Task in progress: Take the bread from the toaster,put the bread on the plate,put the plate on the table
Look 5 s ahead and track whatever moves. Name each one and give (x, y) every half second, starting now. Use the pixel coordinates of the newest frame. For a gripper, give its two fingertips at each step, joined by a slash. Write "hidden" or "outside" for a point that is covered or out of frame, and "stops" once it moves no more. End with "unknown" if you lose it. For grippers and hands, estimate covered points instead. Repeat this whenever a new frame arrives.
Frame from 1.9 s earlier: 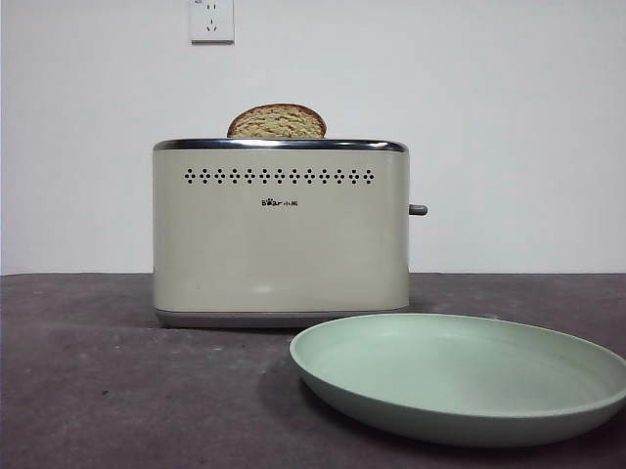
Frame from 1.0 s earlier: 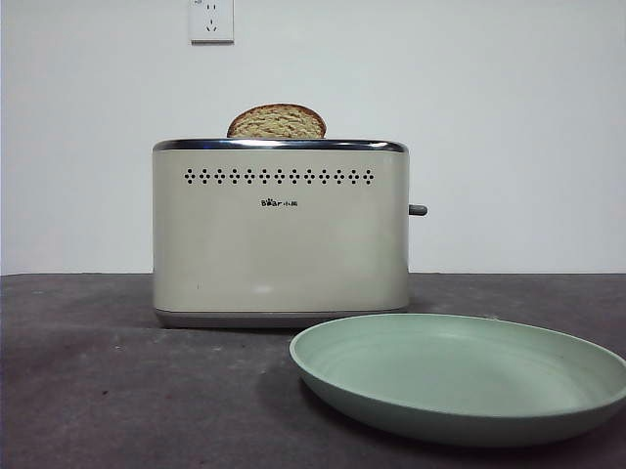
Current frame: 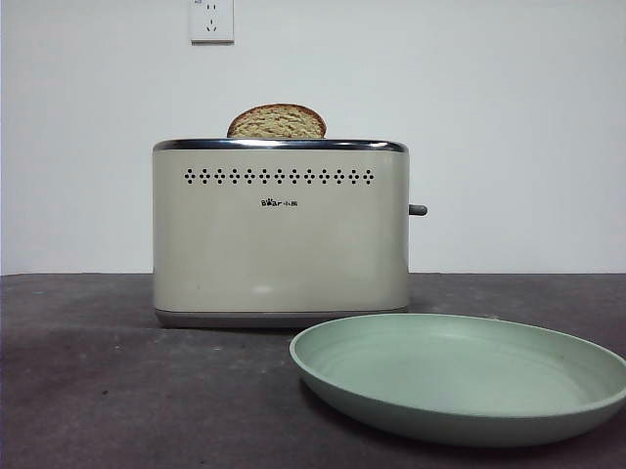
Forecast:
slice of bread: (277, 169) (277, 169) (277, 169) (277, 169) (277, 169) (277, 169) (277, 163) (267, 57) (207, 0) hidden (78, 6)
left gripper: outside outside (102, 0)/(84, 4) (213, 0)/(187, 19) (272, 63)/(239, 90) (287, 121)/(253, 135) (279, 123)/(264, 125) (258, 5)/(251, 4) outside outside outside
right gripper: outside outside outside outside outside outside outside outside (619, 88)/(624, 117) (565, 197)/(619, 225) (537, 288)/(585, 308)

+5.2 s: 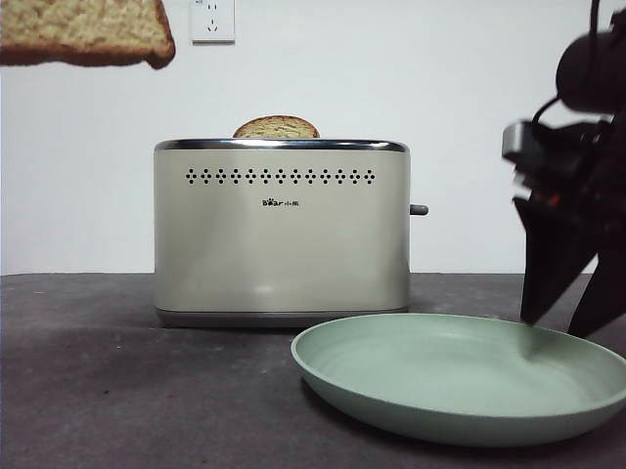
slice of bread: (78, 6) (83, 0) (71, 0) (193, 51) (272, 166) (288, 202) (288, 278) (276, 374) (289, 378) stops
light green plate: (461, 378) (461, 379) (399, 324) (305, 233) (284, 221) (290, 226) (288, 284) (278, 377) (289, 387) stops
left gripper: outside outside outside (201, 0)/(191, 5) (271, 80)/(227, 111) (287, 47)/(240, 79) (289, 0)/(250, 11) outside outside outside outside
right gripper: (526, 321)/(572, 338) (541, 363)/(551, 364) (486, 284)/(497, 288) (420, 204)/(431, 210) (405, 190)/(416, 196) (410, 194)/(421, 200) (405, 246)/(416, 251) (392, 332)/(402, 336) (399, 334)/(417, 341) (406, 247)/(444, 267) (432, 54)/(467, 82)

